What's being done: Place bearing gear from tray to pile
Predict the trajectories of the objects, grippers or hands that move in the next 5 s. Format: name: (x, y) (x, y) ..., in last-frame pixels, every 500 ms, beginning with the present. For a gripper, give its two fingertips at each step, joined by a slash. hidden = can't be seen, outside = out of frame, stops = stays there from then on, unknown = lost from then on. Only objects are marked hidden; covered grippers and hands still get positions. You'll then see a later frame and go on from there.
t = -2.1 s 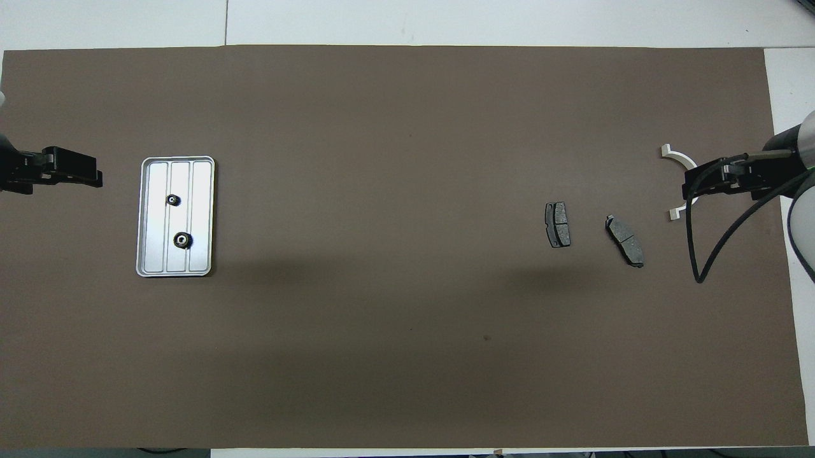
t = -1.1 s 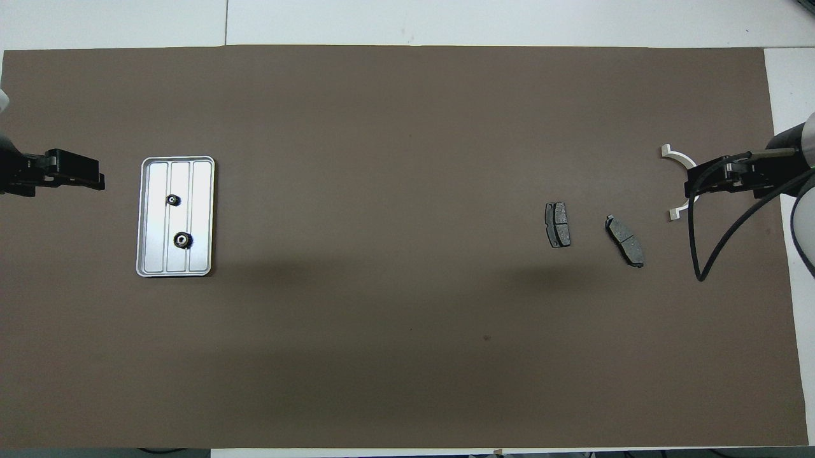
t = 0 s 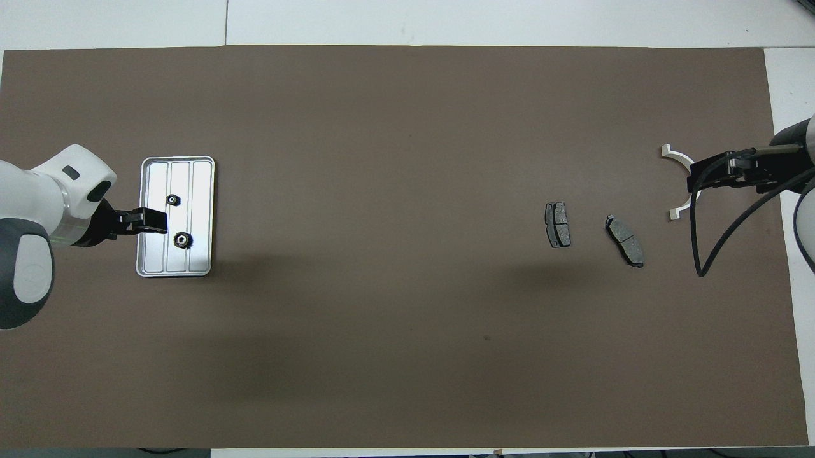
larger black bearing gear: (182, 239) (182, 239) (182, 239) (182, 239) (182, 239) (182, 233) (252, 210) hidden hidden hidden hidden
robot's left gripper: (161, 225)/(112, 231) (186, 231)/(152, 236) (193, 228)/(160, 233) (195, 230)/(162, 235) (192, 231)/(166, 235) (188, 227)/(171, 230) (258, 193)/(241, 200) (379, 208)/(364, 217) (383, 213)/(369, 222) (385, 221)/(367, 231) (363, 200)/(323, 223)
robot's right gripper: (758, 184)/(692, 184) (760, 179)/(695, 178) (758, 182)/(693, 181) (753, 185)/(689, 185) (767, 188)/(704, 191) (769, 193)/(706, 197) (768, 193)/(705, 198) (778, 201)/(715, 209) (772, 210)/(710, 222) (748, 208)/(687, 224) (752, 216)/(688, 228)

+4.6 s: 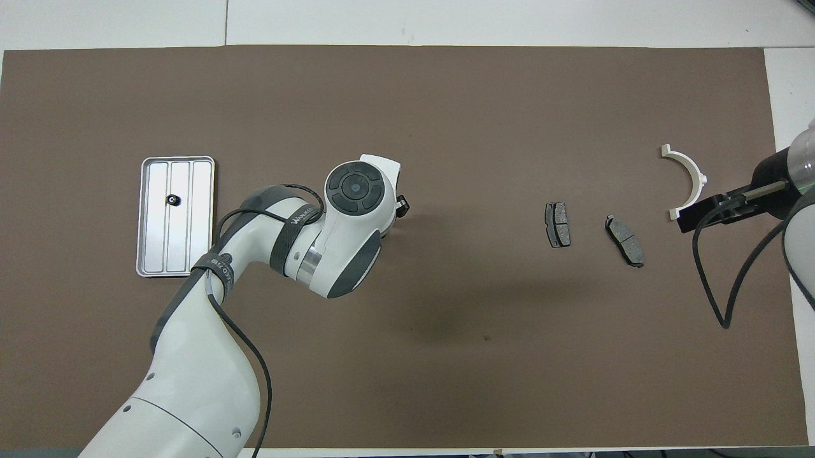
smaller black bearing gear: (173, 200) hidden hidden (173, 200) (173, 200) (173, 200) (173, 200) (173, 200) (186, 193) (202, 183) (199, 182)
robot's left gripper: (387, 219)/(363, 233) (337, 197)/(295, 218) (228, 195)/(180, 203) (199, 188)/(157, 193) (190, 189)/(153, 194) (193, 196)/(157, 200) (188, 196)/(165, 199) (181, 195)/(169, 197) (187, 189)/(176, 191) (210, 180)/(199, 183) (205, 180)/(194, 183)
robot's right gripper: (746, 208)/(684, 224) (752, 215)/(687, 227) (607, 205)/(545, 209) (498, 205)/(445, 203) (442, 209)/(392, 204) (410, 217)/(363, 209) (396, 218)/(350, 209) (399, 217)/(354, 208) (403, 228)/(359, 220) (404, 236)/(360, 228) (403, 237)/(360, 231)

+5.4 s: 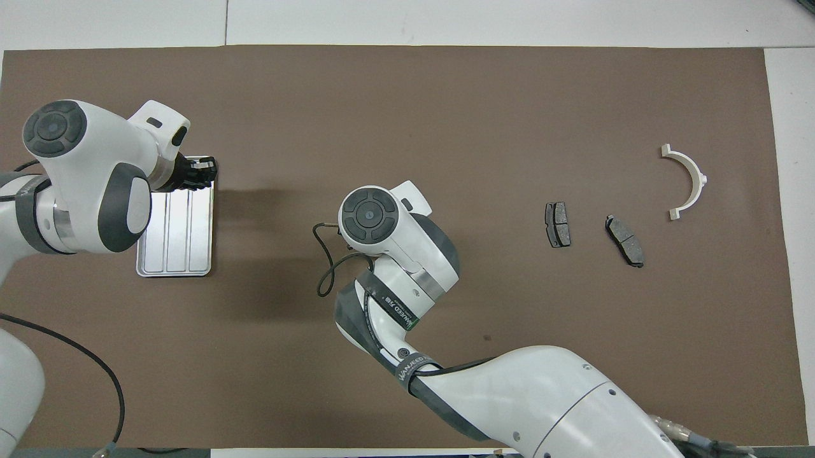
smaller black bearing gear: (199, 182) (199, 182) (216, 179) (294, 182) hidden hidden hidden hidden hidden (414, 212) (414, 212)
robot's left gripper: (205, 180)/(194, 183) (206, 180)/(195, 183) (221, 177)/(210, 181) (318, 183)/(308, 190) (407, 220)/(397, 227) (416, 204)/(408, 211) (418, 207)/(410, 214) (416, 203)/(403, 215) (364, 153)/(326, 188) (189, 169)/(130, 200) (92, 190)/(25, 214)
robot's right gripper: (400, 238)/(365, 233) (395, 238)/(370, 234) (397, 231)/(381, 229) (501, 172)/(482, 172) (649, 162)/(630, 168) (646, 193)/(629, 199) (650, 195)/(634, 201) (642, 192)/(626, 198) (637, 192)/(621, 198) (634, 190)/(590, 199) (512, 197)/(460, 197)

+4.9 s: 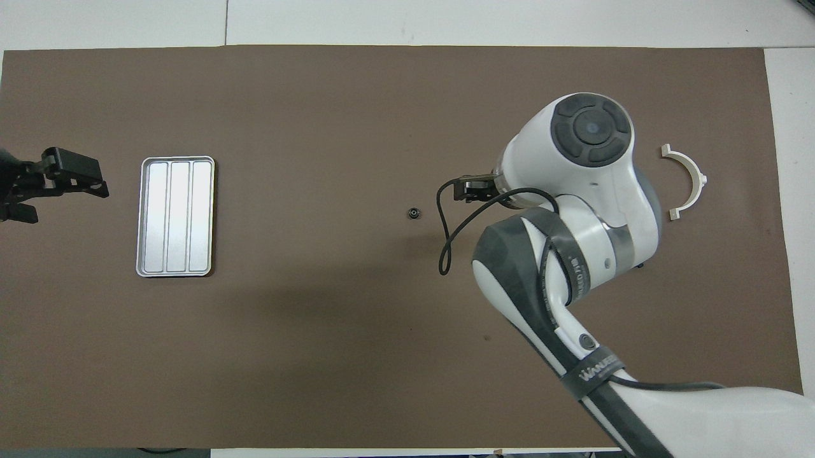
robot's left gripper: (98, 189)/(31, 213) (70, 196)/(2, 217) (76, 200)/(8, 220) (78, 200)/(10, 220) (83, 200)/(15, 219) (107, 201)/(38, 216) (114, 196)/(46, 209) stops
robot's right gripper: (524, 195)/(472, 196) (453, 211)/(404, 210) (446, 202)/(400, 201) (437, 199)/(393, 198) (438, 206)/(395, 205) (433, 211)/(397, 210) (438, 205)/(427, 205) (540, 161)/(527, 163) (596, 189)/(585, 191) (601, 197)/(590, 200) (600, 196)/(589, 199)

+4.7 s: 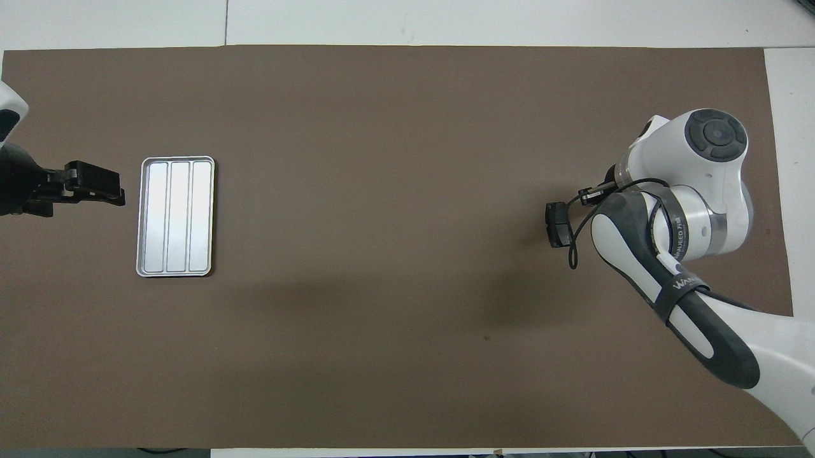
robot's right gripper: (603, 196)/(592, 199) (596, 196)/(586, 199) (596, 196)/(585, 199) (595, 197)/(584, 200) (629, 183)/(585, 194) (715, 173)/(653, 185) outside/(749, 190) outside/(745, 220) (797, 227)/(726, 230) (794, 211)/(725, 213) (795, 209)/(726, 210)

